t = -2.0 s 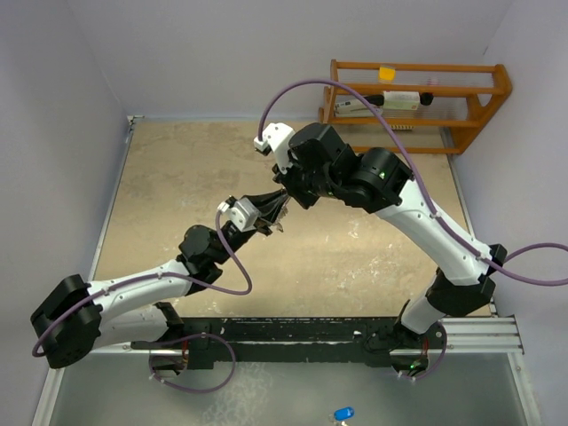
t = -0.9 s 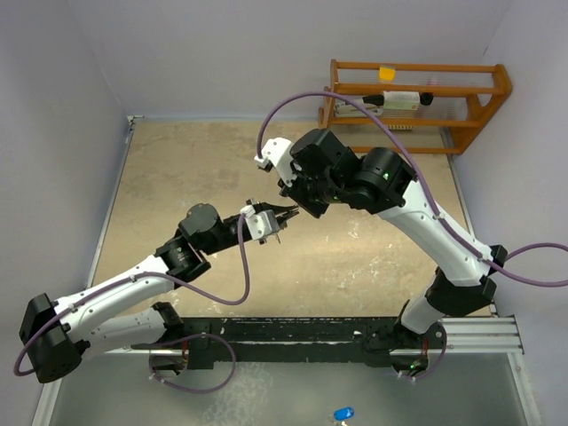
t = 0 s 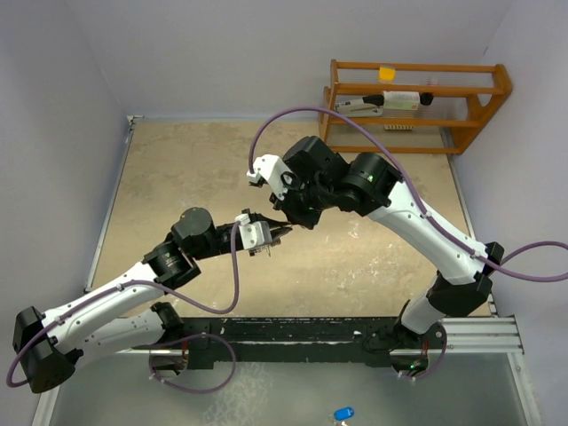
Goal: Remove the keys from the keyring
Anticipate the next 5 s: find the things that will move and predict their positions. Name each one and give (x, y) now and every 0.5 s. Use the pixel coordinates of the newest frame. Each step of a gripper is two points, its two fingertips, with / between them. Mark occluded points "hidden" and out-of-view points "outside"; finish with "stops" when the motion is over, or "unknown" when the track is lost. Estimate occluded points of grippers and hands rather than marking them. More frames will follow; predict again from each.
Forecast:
large metal keyring with clips: (273, 237) (280, 245) (287, 252) (288, 255) (280, 243) (284, 212) (267, 187) (268, 187) (272, 187) (276, 187) (274, 182)
key with red tag: hidden hidden hidden (280, 225) hidden hidden hidden (315, 205) (312, 203) (310, 201) hidden
key with black tag: (268, 251) (278, 258) (288, 265) (295, 282) (275, 277) (282, 232) hidden hidden hidden (275, 208) (269, 203)
robot's left gripper: (293, 227)/(294, 230) (292, 225)/(292, 227) (294, 225)/(295, 228) (295, 241)/(295, 245) (288, 229)/(289, 232) (289, 195)/(290, 197) (269, 174)/(271, 175) (273, 168)/(275, 170) (275, 168)/(277, 169) stops
robot's right gripper: (291, 218)/(291, 218) (287, 211)/(287, 211) (287, 211)/(287, 211) (273, 221)/(273, 221) (325, 168)/(325, 168) (327, 198)/(327, 198) (314, 200)/(314, 200) (308, 199)/(315, 195) (309, 190)/(316, 185) (291, 214)/(297, 207) (284, 208)/(290, 202)

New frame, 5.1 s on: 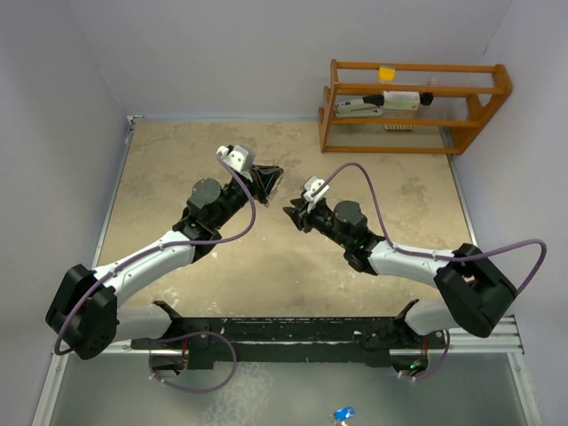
robot's left gripper: (279, 167)/(281, 168) (279, 167)/(281, 168) (279, 165)/(281, 167) (276, 162)/(278, 163) (277, 163)/(279, 164) (277, 163)/(279, 164) (277, 163)/(279, 164) (277, 162)/(279, 164) (273, 160)/(275, 162) (266, 159)/(269, 160) (263, 180)/(275, 188)
robot's right gripper: (283, 208)/(289, 202) (274, 216)/(280, 209) (272, 212)/(278, 205) (269, 209)/(275, 202) (268, 207)/(274, 200) (267, 207)/(273, 200) (266, 205)/(272, 199) (266, 203)/(270, 199) (270, 202)/(270, 202) (289, 208)/(289, 208) (321, 196)/(321, 196)

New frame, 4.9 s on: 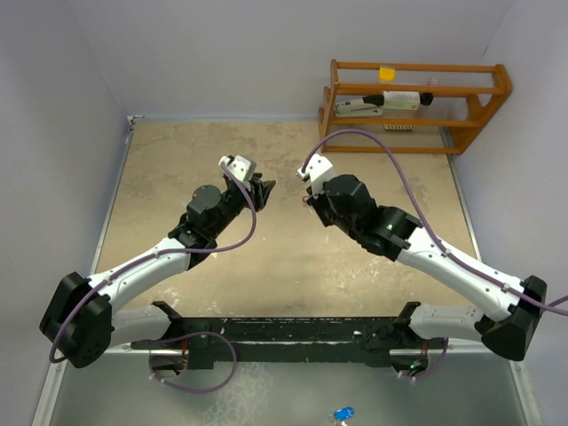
large metal keyring with clips: hidden (317, 215) (299, 221) (293, 207) (291, 208) (288, 210) (286, 212) (291, 212) stops
robot's left gripper: (262, 174)/(274, 180) (272, 180)/(287, 195) (287, 179)/(298, 201) (291, 184)/(301, 209) (295, 184)/(304, 208) (298, 189)/(302, 203) (301, 193)/(304, 203) (301, 194)/(303, 201) (301, 193)/(302, 197) stops
robot's right gripper: (317, 199)/(317, 199) (323, 194)/(323, 194) (313, 196)/(313, 196) (310, 190)/(310, 190) (307, 187)/(307, 187) (306, 188)/(306, 188) stops

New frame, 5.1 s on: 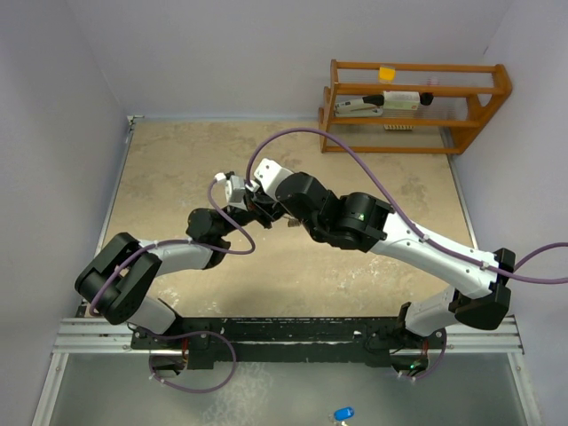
large metal keyring with clips: (291, 212) (287, 210) (280, 212) (279, 217) (279, 218) (280, 220) (280, 224) (277, 236) (276, 243) (276, 254) (275, 263)
robot's left gripper: (301, 193)/(302, 195) (295, 191)/(296, 193) (290, 194)/(291, 196) (287, 200)/(288, 202) (288, 204)/(289, 207) (287, 207)/(288, 210) (288, 212)/(289, 214) (285, 225)/(285, 228) (285, 234)/(285, 237) (285, 247)/(284, 250) (284, 259)/(283, 262)
robot's right gripper: (303, 190)/(303, 190) (302, 190)/(302, 190) (299, 187)/(299, 187) (301, 190)/(301, 190) (298, 192)/(298, 192) (296, 194)/(296, 194) (293, 199)/(293, 199) (288, 215)/(288, 215) (288, 224)/(288, 224) (286, 240)/(286, 240) (287, 253)/(287, 253)

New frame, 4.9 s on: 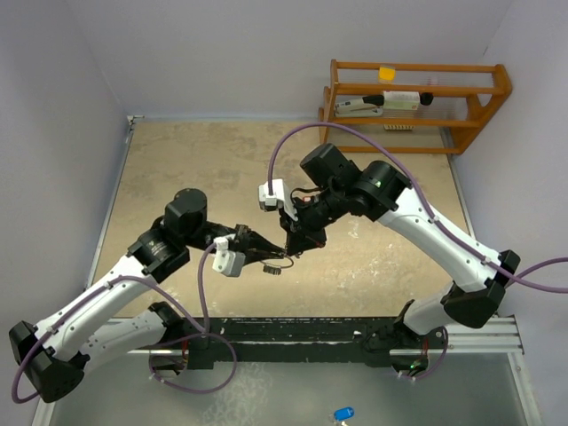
large metal keyring with clips: (277, 264) (268, 259) (258, 254) (251, 227) (246, 165) (245, 166) (242, 180) (242, 194) (238, 198) (233, 202) (230, 205)
key with black tag: (296, 255) hidden hidden hidden hidden hidden hidden hidden hidden hidden (272, 184)
robot's left gripper: (285, 256)/(284, 259) (281, 270)/(279, 272) (266, 279)/(264, 281) (259, 214)/(258, 216) (255, 153)/(254, 155) (246, 102)/(248, 104) (230, 141)/(232, 142) (243, 178)/(244, 178) (245, 187)/(246, 187) (226, 190)/(241, 190) (220, 178)/(240, 178)
robot's right gripper: (287, 250)/(287, 250) (288, 258)/(288, 258) (295, 200)/(295, 200) (300, 171)/(300, 171) (297, 161)/(297, 161) (297, 158)/(297, 158) (291, 160)/(291, 160) (284, 192)/(284, 192) (283, 188)/(284, 188) (276, 186)/(287, 179) (285, 181)/(303, 169)

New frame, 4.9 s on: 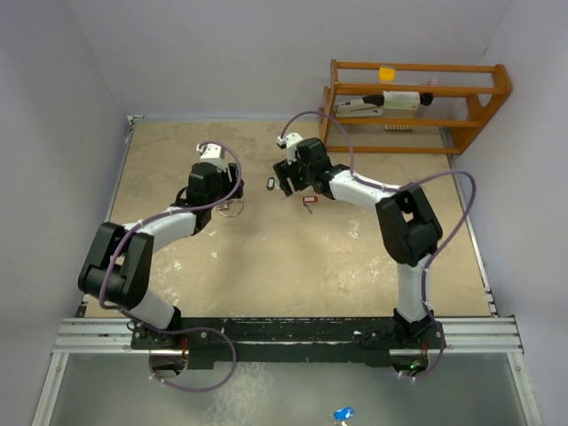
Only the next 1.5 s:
robot's left gripper: (223, 182)/(242, 182) (204, 175)/(226, 174) (178, 183)/(202, 178) (166, 193)/(191, 186)
robot's right gripper: (282, 186)/(299, 175) (317, 182)/(344, 169) (363, 194)/(396, 190) (385, 197)/(420, 201)

